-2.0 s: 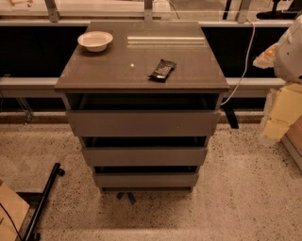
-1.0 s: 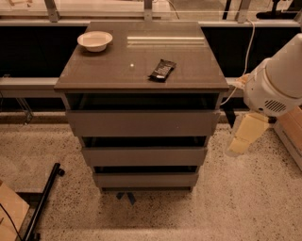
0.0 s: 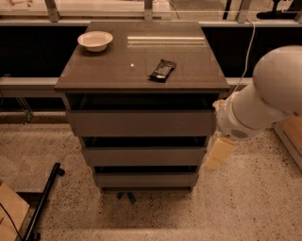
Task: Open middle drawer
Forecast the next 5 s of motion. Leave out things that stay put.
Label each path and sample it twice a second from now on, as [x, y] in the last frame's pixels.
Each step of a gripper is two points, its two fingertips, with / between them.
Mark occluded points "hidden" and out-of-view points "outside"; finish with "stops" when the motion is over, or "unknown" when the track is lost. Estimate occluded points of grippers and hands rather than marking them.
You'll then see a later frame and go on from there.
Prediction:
robot gripper: [207, 169]/[214, 104] [193, 169]/[205, 110] [187, 176]/[201, 116] [177, 184]/[195, 131] [164, 187]/[184, 143] [159, 183]/[179, 146] [158, 178]/[175, 146] [158, 174]/[177, 142] [157, 174]/[178, 143] [157, 172]/[180, 142] [158, 170]/[182, 142]

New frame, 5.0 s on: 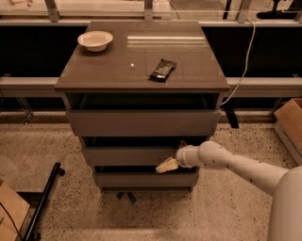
robot gripper: [158, 170]/[182, 142] [164, 162]/[181, 142] [169, 155]/[180, 144] [170, 154]/[179, 145] [170, 154]/[178, 145] [169, 154]/[178, 145] [169, 154]/[177, 145] [167, 158]/[177, 146] [167, 157]/[176, 146] stops

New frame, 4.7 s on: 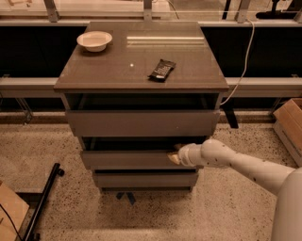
robot gripper: [168, 155]/[176, 146] [168, 155]/[176, 146] [168, 155]/[176, 146] [163, 162]/[177, 146] [160, 166]/[180, 144] [159, 167]/[182, 143] [162, 163]/[180, 144] [164, 161]/[178, 147] [165, 163]/[173, 151] stops

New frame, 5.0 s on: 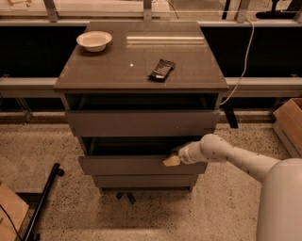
gray middle drawer: [144, 157] [144, 157] [144, 157] [144, 159] [144, 160] [144, 160] [144, 160] [144, 160] [144, 162] [144, 164] [144, 165]
robot gripper: [164, 163]/[173, 151] [165, 169]/[177, 152] [166, 174]/[182, 152] [169, 175]/[184, 154] [172, 170]/[182, 156] [173, 168]/[181, 156] [173, 168]/[181, 156] [173, 168]/[181, 156] [172, 173]/[179, 160] [172, 184]/[182, 164] [177, 196]/[192, 167]

